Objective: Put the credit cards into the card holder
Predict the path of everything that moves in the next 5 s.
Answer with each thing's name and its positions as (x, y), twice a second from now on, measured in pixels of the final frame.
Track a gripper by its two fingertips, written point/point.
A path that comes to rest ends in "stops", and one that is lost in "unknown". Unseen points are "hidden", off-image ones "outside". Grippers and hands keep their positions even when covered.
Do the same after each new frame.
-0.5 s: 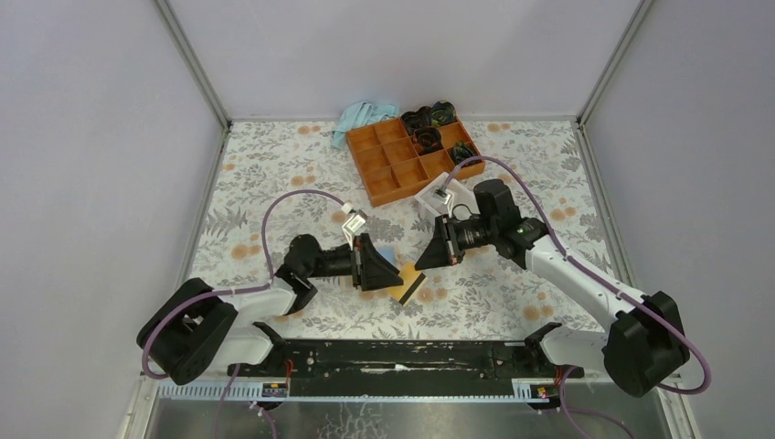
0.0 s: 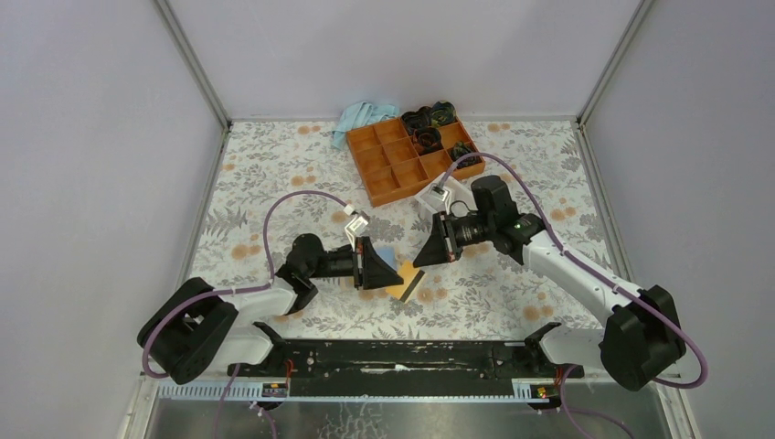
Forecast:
yellow card with black stripe: (407, 281) (405, 281) (403, 280) (400, 279) (398, 279) (396, 278) (394, 277) (392, 277) (390, 276) stops
robot's left gripper: (405, 278)/(405, 278) (405, 275)/(405, 275) (380, 247)/(380, 247) (356, 254)/(356, 254) (353, 263)/(353, 263) stops
robot's right gripper: (414, 264)/(414, 264) (412, 265)/(418, 260) (421, 242)/(427, 240) (401, 263)/(401, 263) stops

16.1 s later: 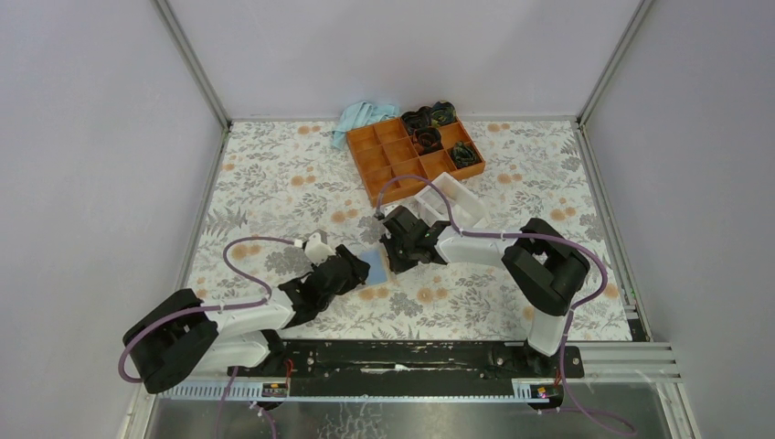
robot's left gripper: (353, 273)/(367, 265) (353, 273)/(367, 265) (353, 273)/(367, 264) (353, 272)/(370, 262) (350, 274)/(367, 263) (348, 276)/(366, 264) (350, 277)/(356, 273) (348, 279)/(352, 277) (348, 279)/(353, 275) (350, 277)/(355, 273) (353, 272)/(359, 268)
robot's right gripper: (392, 268)/(392, 268) (385, 269)/(385, 269) (380, 268)/(380, 268) stops

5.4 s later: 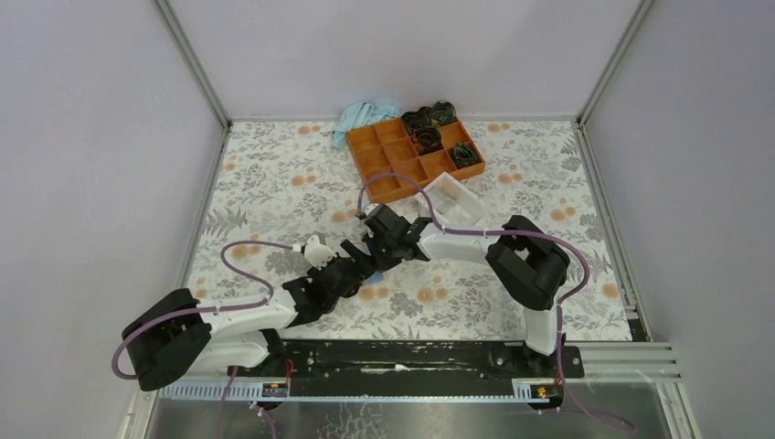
robot's left gripper: (350, 279)/(373, 262) (349, 282)/(373, 265) (333, 291)/(359, 275) (327, 290)/(353, 274) (326, 288)/(352, 272) (333, 282)/(344, 276) (335, 283)/(338, 282) (336, 283)/(337, 282) stops

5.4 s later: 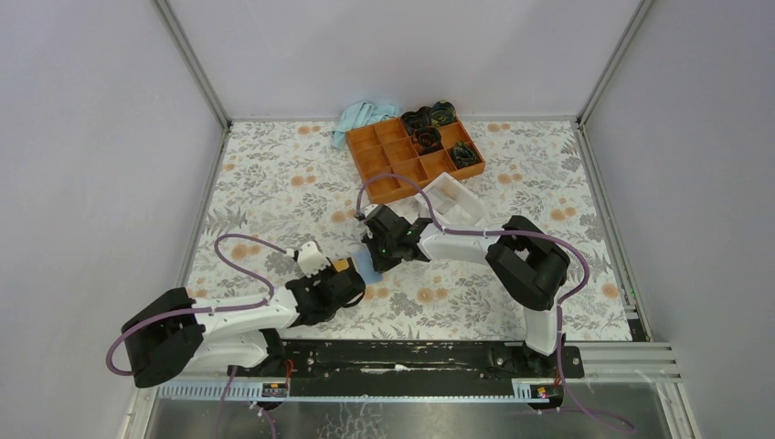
robot's left gripper: (337, 281)/(341, 279) (338, 280)/(343, 278) (340, 278)/(345, 276) (341, 277)/(346, 274) (343, 278)/(347, 275) (343, 278)/(348, 275) (341, 277)/(347, 274) (341, 275)/(349, 270) (356, 289)/(360, 288) stops

